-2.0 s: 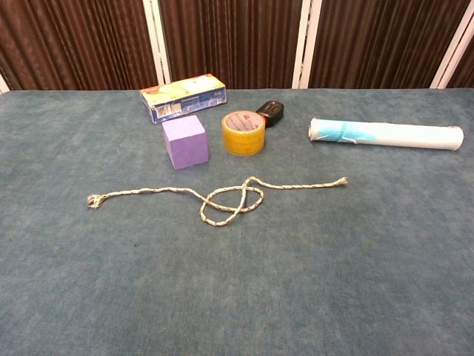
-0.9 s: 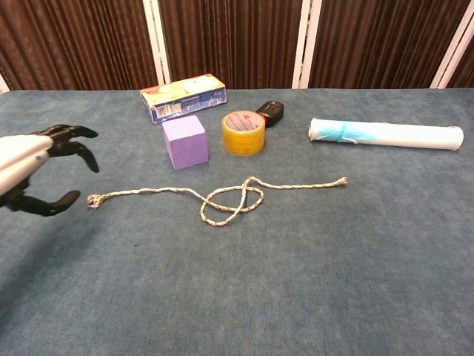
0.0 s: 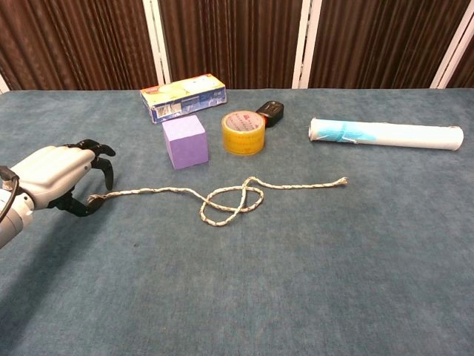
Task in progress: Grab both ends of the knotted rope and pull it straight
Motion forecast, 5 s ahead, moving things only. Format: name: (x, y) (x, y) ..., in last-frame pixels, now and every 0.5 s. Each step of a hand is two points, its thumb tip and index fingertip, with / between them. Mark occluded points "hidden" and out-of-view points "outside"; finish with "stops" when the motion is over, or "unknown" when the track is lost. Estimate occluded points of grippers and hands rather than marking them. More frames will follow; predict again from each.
left hand: (101, 200)/(110, 189) (100, 200)/(106, 193) (98, 202)/(100, 197) (97, 204)/(98, 199) (99, 202)/(100, 197) (100, 198)/(102, 192) (96, 191)/(97, 185) stops
right hand: outside outside outside outside outside (416, 204)/(384, 160) (354, 190)/(341, 169) (335, 185)/(330, 174) (337, 185)/(335, 178) (337, 185)/(335, 179) (334, 187)/(328, 179)

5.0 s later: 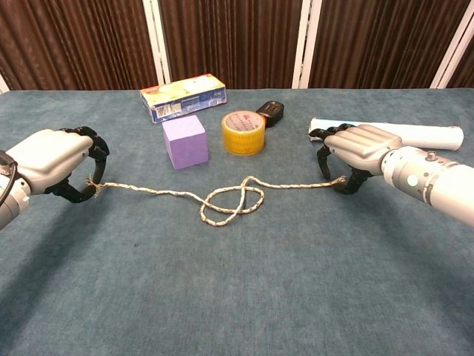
cream twisted rope: (215, 197) (215, 197) (215, 197) (215, 197) (215, 195) (222, 190) (232, 188) (237, 190) (242, 195) (248, 206) (245, 207)
left hand: (94, 188)/(96, 183) (96, 187)/(97, 182) (96, 187)/(98, 182) (96, 187)/(98, 182) (88, 177)/(90, 173) (65, 172)/(68, 167) (24, 172)/(26, 167) (0, 181)/(1, 175) (5, 193)/(6, 187) (14, 202)/(22, 187) (10, 206)/(35, 153)
right hand: (334, 187)/(328, 179) (335, 185)/(331, 179) (335, 185)/(333, 179) (335, 187)/(334, 181) (342, 179)/(342, 173) (379, 163)/(380, 158) (443, 152)/(444, 146) (473, 153)/(473, 146) outside outside outside

